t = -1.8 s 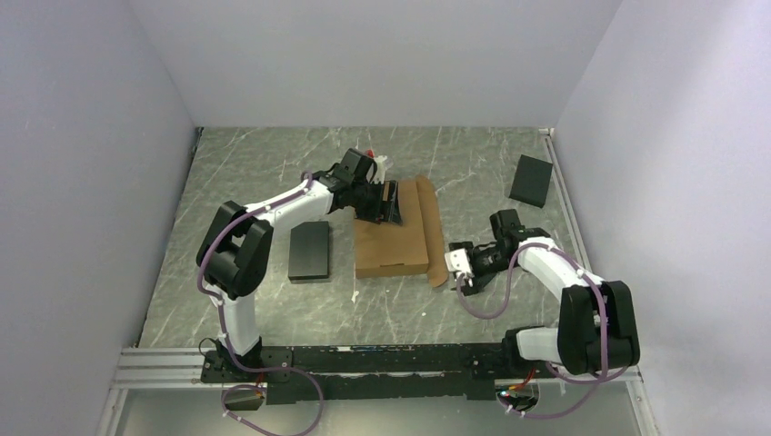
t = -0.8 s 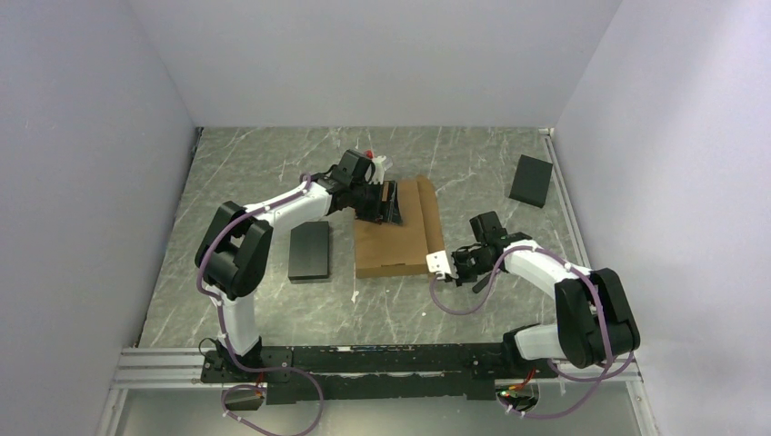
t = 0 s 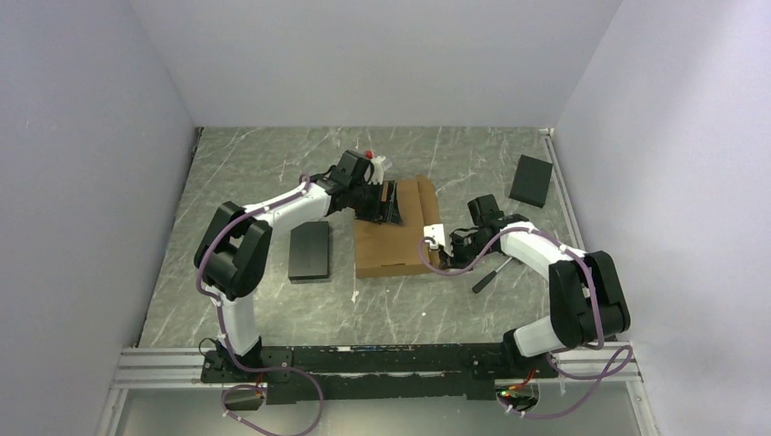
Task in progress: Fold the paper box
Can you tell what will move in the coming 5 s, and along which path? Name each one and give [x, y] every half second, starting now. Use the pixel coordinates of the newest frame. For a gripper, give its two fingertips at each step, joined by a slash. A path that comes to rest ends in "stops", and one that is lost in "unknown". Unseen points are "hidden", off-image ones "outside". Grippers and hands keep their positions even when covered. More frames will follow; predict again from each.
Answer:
robot's left gripper: [382, 222]/[401, 224] [382, 222]/[401, 224] [382, 222]/[401, 224] [381, 222]/[400, 223] [382, 222]/[401, 222] [383, 221]/[401, 222] [375, 217]/[396, 219] [335, 226]/[362, 225] [347, 206]/[369, 203] [360, 198]/[373, 197] [368, 194]/[381, 196]
robot's right gripper: [440, 267]/[440, 267] [441, 267]/[441, 267] [440, 267]/[440, 267] [436, 268]/[436, 268] [427, 273]/[427, 273] [419, 272]/[420, 267] [428, 243]/[432, 228] [437, 194]/[449, 185] [448, 187]/[460, 182] [444, 191]/[455, 186] [455, 183]/[465, 175]

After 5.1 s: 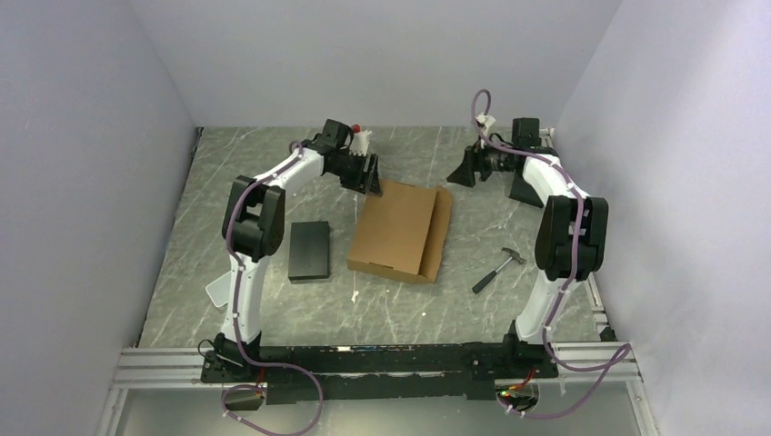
robot's left gripper: [365, 191]/[380, 194] [321, 195]/[337, 189] [355, 263]/[371, 255] [356, 268]/[374, 257] [353, 227]/[368, 218] [347, 206]/[363, 200] [347, 153]/[368, 155] [386, 176]/[399, 191] [383, 178]/[394, 191] [377, 188]/[389, 196] [372, 197]/[386, 200]
robot's right gripper: [447, 179]/[457, 169] [411, 184]/[420, 175] [412, 188]/[419, 183] [419, 194]/[422, 191] [444, 209]/[449, 206] [453, 218]/[465, 212] [465, 234]/[478, 232] [462, 244]/[472, 247] [462, 250]/[471, 254] stops

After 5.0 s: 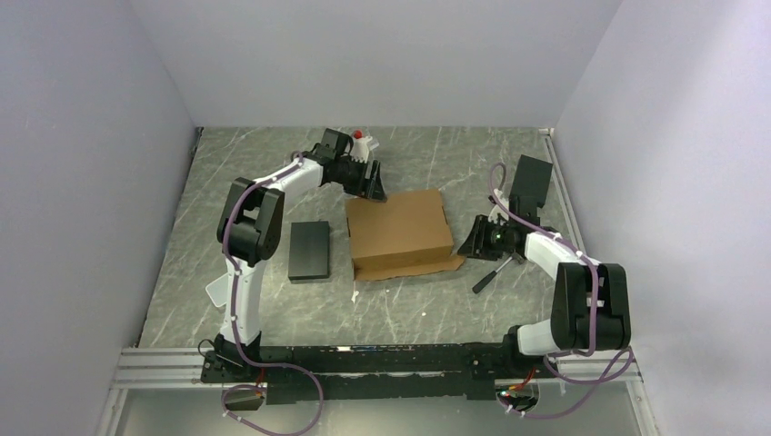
robot's left gripper: [372, 197]/[386, 200] [371, 200]/[387, 203] [369, 205]/[386, 204] [370, 206]/[389, 206] [378, 179]/[397, 183] [388, 185]/[404, 193] [390, 191]/[406, 201] [386, 195]/[402, 203] [355, 174]/[378, 177] [363, 171]/[383, 176] [394, 187]/[412, 204]
robot's right gripper: [459, 251]/[467, 254] [459, 254]/[460, 254] [460, 243]/[462, 242] [463, 246]/[468, 245] [465, 245]/[471, 244] [470, 243]/[478, 242] [466, 248]/[473, 248] [467, 249]/[467, 249] [467, 227]/[467, 227] stops

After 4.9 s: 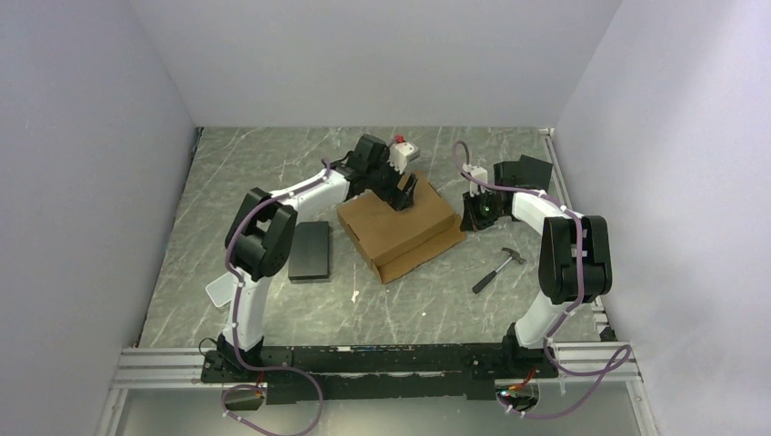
robot's left gripper: [394, 187]/[412, 204] [395, 186]/[412, 201] [396, 187]/[412, 205] [396, 189]/[412, 206] [397, 194]/[412, 211] [397, 198]/[412, 215] [398, 199]/[414, 215] stops

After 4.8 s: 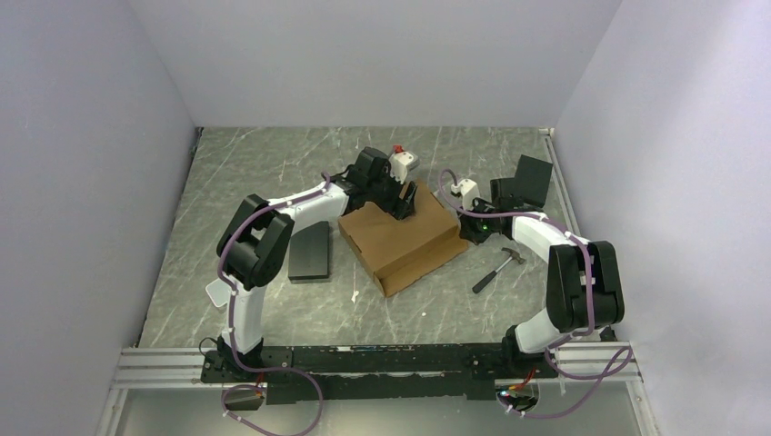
robot's right gripper: [460, 235]/[461, 235] [461, 234]/[461, 234] [460, 230]/[460, 230] [459, 228]/[460, 227] [460, 222]/[469, 215] [471, 234]/[478, 231] [470, 232]/[470, 232] [466, 232]/[466, 232] stops

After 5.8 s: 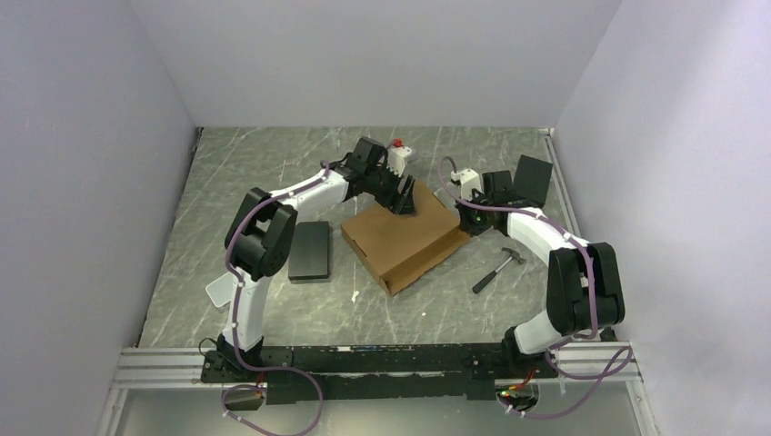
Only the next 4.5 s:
robot's left gripper: [402, 205]/[416, 216] [402, 205]/[417, 215] [402, 205]/[417, 215] [402, 205]/[417, 215] [402, 205]/[417, 215] [401, 204]/[416, 215] [372, 197]/[397, 211] [333, 247]/[358, 241] [352, 242]/[367, 236] [359, 194]/[369, 191]
robot's right gripper: [460, 226]/[461, 226] [461, 226]/[461, 226] [460, 226]/[464, 224] [464, 223]/[470, 219] [472, 232]/[479, 231] [469, 229]/[472, 228] [470, 221]/[480, 216] [431, 207]/[446, 197] [436, 210]/[445, 208] [447, 235]/[457, 235]

